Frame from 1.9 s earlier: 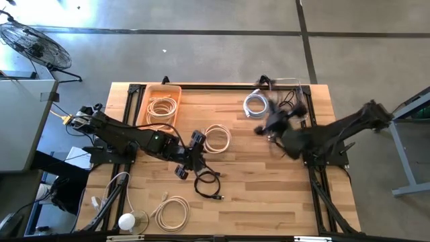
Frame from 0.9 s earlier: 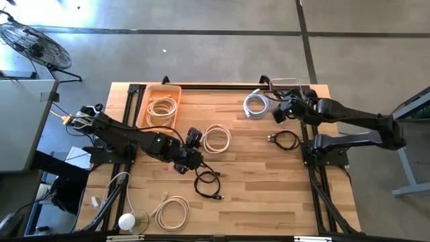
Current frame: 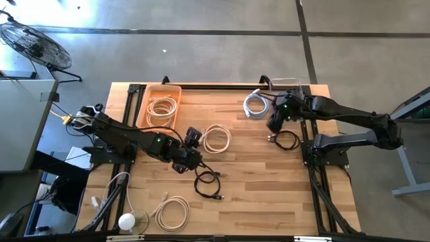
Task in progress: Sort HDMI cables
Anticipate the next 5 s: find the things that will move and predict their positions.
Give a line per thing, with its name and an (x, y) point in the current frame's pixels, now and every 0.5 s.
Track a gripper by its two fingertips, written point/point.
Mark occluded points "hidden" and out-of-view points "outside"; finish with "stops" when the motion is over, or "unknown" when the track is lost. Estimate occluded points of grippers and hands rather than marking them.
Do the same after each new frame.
robot's right gripper: (268, 118)/(273, 111) (274, 148)/(278, 142) (272, 148)/(276, 140) (280, 151)/(282, 143) (280, 151)/(284, 143) (281, 153)/(284, 145) (281, 153)/(284, 145) (281, 153)/(285, 145) (289, 154)/(292, 146) (286, 154)/(289, 147) (285, 149)/(285, 148)

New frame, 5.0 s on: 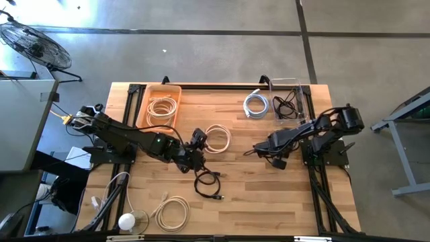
small black coiled cable: (284, 140) (284, 139) (273, 141) (264, 129) (269, 119) (277, 110) (284, 102) (285, 103) stops
robot's left gripper: (208, 146)/(204, 152) (206, 149)/(206, 149) (206, 149)/(206, 149) (203, 153)/(203, 153) (198, 151)/(198, 152) (202, 145)/(198, 153) (205, 143)/(201, 153) (204, 143)/(199, 153) (201, 143)/(196, 153) (199, 149)/(193, 159) (193, 150)/(187, 159)
robot's right gripper: (285, 149)/(285, 148) (284, 148)/(284, 148) (274, 152)/(274, 152) (259, 146)/(259, 146) (275, 123)/(275, 123) (286, 121)/(286, 120) (280, 112)/(280, 112) (282, 109)/(284, 108) (267, 119)/(272, 114) (244, 149)/(243, 141) (237, 151)/(236, 143)

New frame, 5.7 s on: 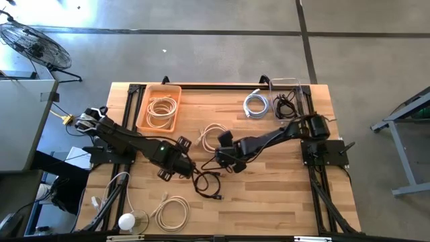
white coiled cable: (214, 138) (213, 135) (214, 135) (217, 138) (218, 144) (214, 152) (212, 154) (211, 153) (211, 151) (194, 136) (172, 117)
robot's left gripper: (184, 152)/(178, 162) (185, 152)/(179, 161) (186, 151)/(180, 160) (190, 146)/(185, 156) (196, 143)/(191, 152) (205, 154)/(200, 160) (212, 158)/(206, 164) (212, 155)/(209, 158) (210, 155)/(210, 155) (198, 142)/(198, 142) (173, 118)/(173, 119)
robot's right gripper: (228, 154)/(225, 148) (226, 145)/(223, 139) (228, 144)/(226, 138) (229, 143)/(229, 143) (223, 158)/(223, 158) (223, 165)/(223, 164) (222, 167)/(222, 167) (221, 167)/(221, 167) (219, 164)/(219, 157) (229, 141)/(233, 132) (231, 140)/(235, 131)

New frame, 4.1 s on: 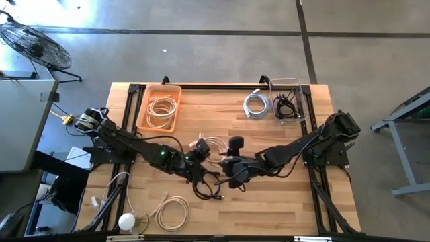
white coiled cable: (212, 151) (189, 132) (167, 113) (163, 110) stops
robot's left gripper: (210, 154)/(210, 154) (192, 137)/(192, 137) (170, 115)/(170, 115) (160, 106)/(160, 106) (168, 110)/(168, 111) (166, 107)/(165, 114) (175, 130)/(173, 139) (175, 188)/(170, 198) (176, 188)/(175, 198) (175, 197)/(173, 206) (175, 198)/(173, 208)
robot's right gripper: (220, 163)/(220, 154) (230, 140)/(235, 131) (231, 140)/(235, 131) (231, 143)/(235, 134) (232, 145)/(235, 135) (231, 146)/(234, 138) (232, 152)/(234, 144) (232, 159)/(234, 151) (233, 164)/(235, 155) (233, 164)/(234, 156) (229, 165)/(229, 157)

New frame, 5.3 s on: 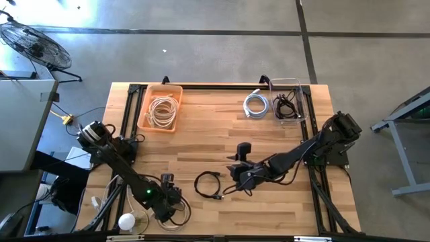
white coiled cable: (171, 213) (169, 213) (173, 195) (177, 146) (164, 113) (161, 112) stops
robot's left gripper: (175, 192)/(173, 201) (174, 199)/(174, 201) (174, 181)/(174, 182) (180, 134)/(180, 135) (160, 88)/(161, 89) (155, 99)/(155, 100) (156, 106)/(156, 107) (158, 97)/(161, 104) (173, 109)/(173, 119) (190, 158)/(189, 169) (195, 174)/(196, 185)
robot's right gripper: (228, 167)/(228, 159) (227, 169)/(228, 161) (227, 169)/(228, 161) (228, 171)/(228, 163) (229, 171)/(229, 163) (233, 171)/(233, 163) (231, 172)/(231, 164) (231, 172)/(231, 164) (231, 172)/(231, 164) (235, 163)/(237, 155) (234, 162)/(235, 154)

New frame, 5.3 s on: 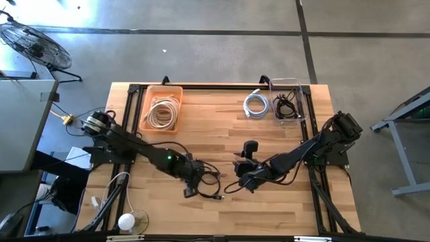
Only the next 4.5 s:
black looped HDMI cable: (208, 186) (208, 186) (208, 185) (205, 186) (198, 188) (201, 183) (210, 165) (215, 162) (219, 164) (221, 165)
robot's left gripper: (197, 174)/(199, 184) (197, 173)/(198, 183) (196, 173)/(198, 183) (197, 175)/(197, 180) (196, 175)/(196, 176) (204, 170)/(204, 170) (212, 147)/(212, 147) (216, 151)/(216, 151) (220, 153)/(220, 153) (225, 154)/(225, 154)
robot's right gripper: (234, 162)/(235, 154) (234, 162)/(235, 154) (234, 162)/(235, 155) (234, 162)/(235, 155) (233, 164)/(234, 156) (230, 174)/(231, 165) (240, 167)/(244, 157) (235, 179)/(236, 169) (233, 177)/(233, 167) (233, 176)/(233, 166)

